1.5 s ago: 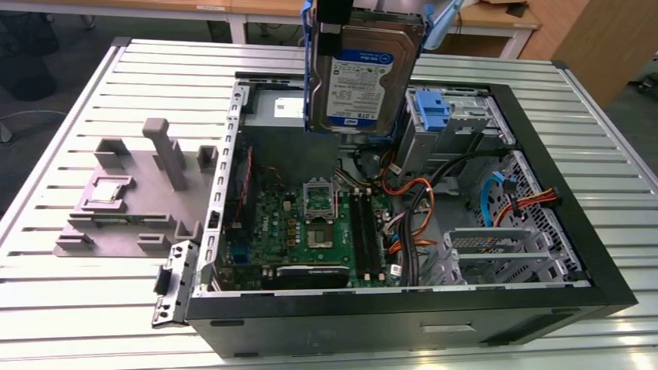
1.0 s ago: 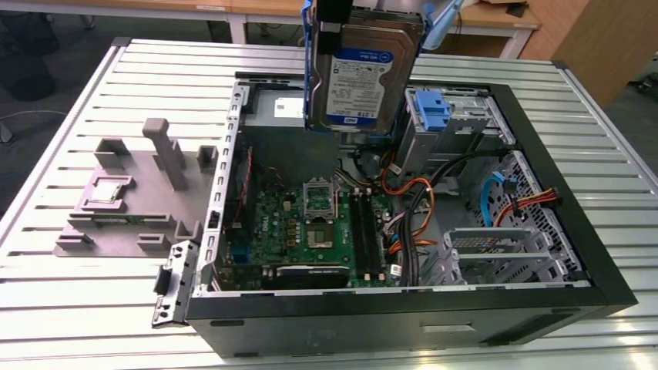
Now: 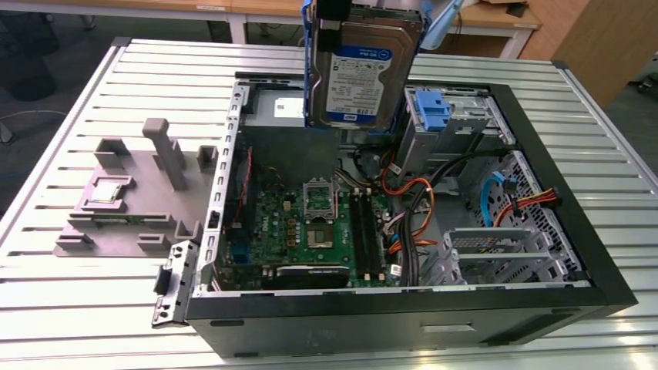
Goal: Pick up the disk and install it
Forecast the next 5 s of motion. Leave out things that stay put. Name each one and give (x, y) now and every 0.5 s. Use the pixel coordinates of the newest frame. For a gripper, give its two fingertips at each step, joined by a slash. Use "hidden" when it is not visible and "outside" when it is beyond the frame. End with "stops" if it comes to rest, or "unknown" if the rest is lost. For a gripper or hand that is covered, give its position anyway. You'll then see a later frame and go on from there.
hard disk in blue caddy: (360, 66) (360, 65) (360, 64) (360, 63) (360, 63) (359, 60) (359, 58) (360, 62) (361, 67) (362, 72) (363, 80)
gripper: (332, 50)/(332, 35) (332, 49)/(332, 34) (332, 48)/(332, 33) (332, 48)/(332, 33) (332, 47)/(332, 32) (331, 44)/(332, 29) (331, 43)/(332, 28) (331, 42)/(332, 27) (332, 50)/(332, 34) (332, 55)/(333, 39) (334, 66)/(334, 49)

